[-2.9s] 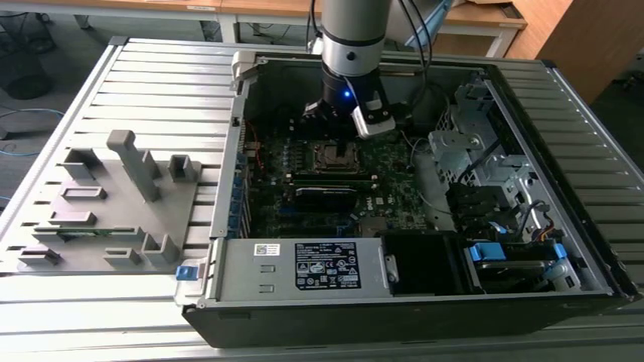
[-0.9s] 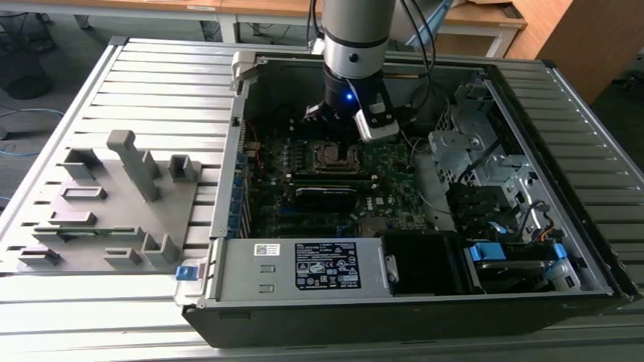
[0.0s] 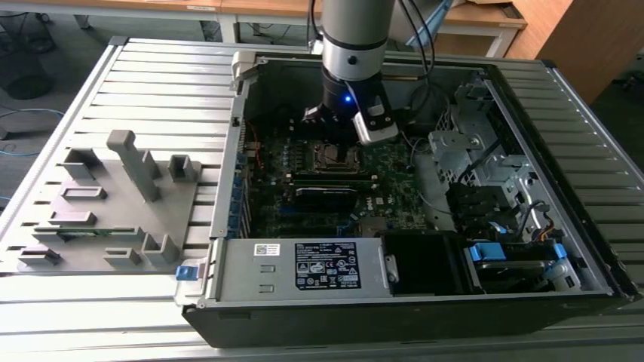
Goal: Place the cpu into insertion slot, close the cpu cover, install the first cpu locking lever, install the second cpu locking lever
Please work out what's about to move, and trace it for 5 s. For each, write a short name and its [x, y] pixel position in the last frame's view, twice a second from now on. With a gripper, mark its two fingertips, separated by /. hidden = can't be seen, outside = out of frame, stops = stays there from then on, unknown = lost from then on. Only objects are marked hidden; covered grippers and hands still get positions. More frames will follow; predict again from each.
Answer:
gripper: [346, 158]/[346, 158] [343, 159]/[343, 159] [340, 161]/[340, 161] [339, 162]/[339, 162] [337, 162]/[337, 162] [334, 164]/[334, 164] [334, 167]/[334, 167] [334, 167]/[334, 167] [331, 168]/[331, 168] stops

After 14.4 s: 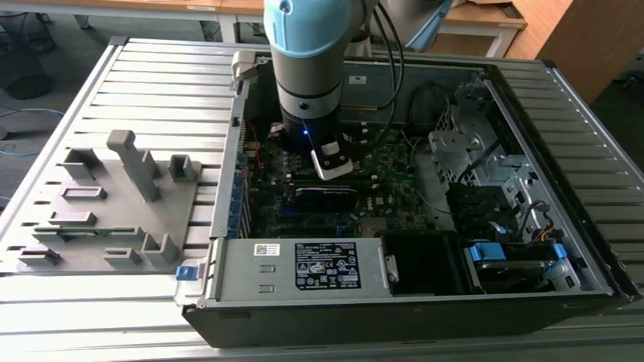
gripper: [319, 164]/[319, 164] [319, 164]/[318, 164] [318, 162]/[318, 162] [318, 162]/[318, 162] [319, 161]/[318, 161] [319, 159]/[319, 159] [319, 162]/[319, 162] [324, 161]/[324, 161] [330, 160]/[329, 160] stops

